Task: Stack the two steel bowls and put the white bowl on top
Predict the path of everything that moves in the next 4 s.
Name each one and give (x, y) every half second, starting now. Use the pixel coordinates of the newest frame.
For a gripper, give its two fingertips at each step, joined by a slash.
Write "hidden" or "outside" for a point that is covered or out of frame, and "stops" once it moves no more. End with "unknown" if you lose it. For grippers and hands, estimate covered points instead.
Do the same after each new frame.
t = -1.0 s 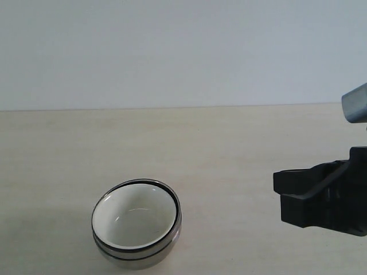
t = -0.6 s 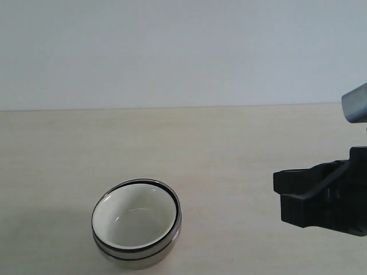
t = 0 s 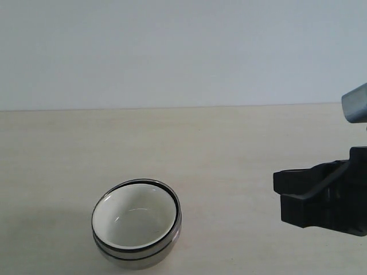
robot's right gripper: (276, 181)/(277, 181) (303, 168)/(304, 168) outside outside outside outside stops

